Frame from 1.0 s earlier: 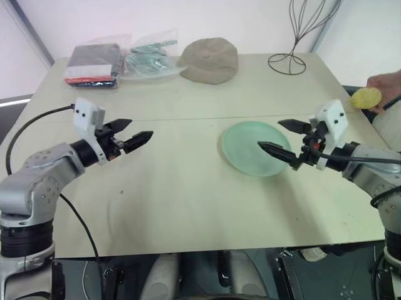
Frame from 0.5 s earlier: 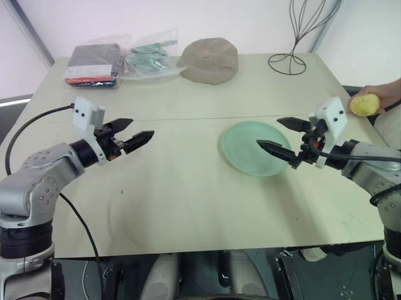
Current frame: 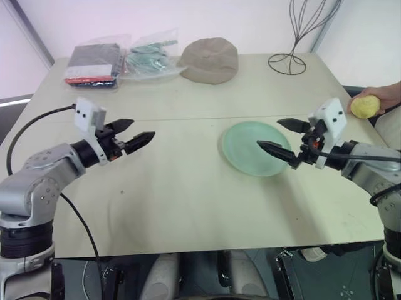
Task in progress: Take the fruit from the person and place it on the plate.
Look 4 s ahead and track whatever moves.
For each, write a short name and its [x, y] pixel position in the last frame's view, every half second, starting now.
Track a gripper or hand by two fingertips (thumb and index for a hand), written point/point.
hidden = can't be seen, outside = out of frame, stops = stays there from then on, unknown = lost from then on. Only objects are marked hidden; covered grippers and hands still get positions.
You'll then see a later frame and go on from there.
yellow pear: [365, 106] [363, 106] [254, 63] [249, 59] [247, 55] [245, 58] [247, 84] [254, 136] [255, 136]
left gripper: [135, 120]/[155, 132] [134, 119]/[155, 131] [135, 119]/[155, 130] [136, 116]/[157, 128] [138, 116]/[159, 128] [139, 116]/[160, 128] [139, 116]/[160, 128] [140, 117]/[161, 129] [142, 118]/[164, 131]
right gripper: [276, 121]/[256, 141] [278, 121]/[257, 141] [278, 116]/[256, 133] [269, 91]/[247, 105] [259, 67]/[239, 81] [254, 59]/[235, 72] [256, 88]/[239, 100] [264, 134]/[249, 148] [268, 137]/[249, 156]
person's hand: [377, 114]/[348, 108] [374, 113]/[347, 107] [251, 51]/[234, 61] [245, 50]/[228, 58] [242, 48]/[226, 55] [256, 53]/[242, 57] [338, 85]/[331, 80] [375, 118]/[370, 106] [380, 117]/[373, 108]

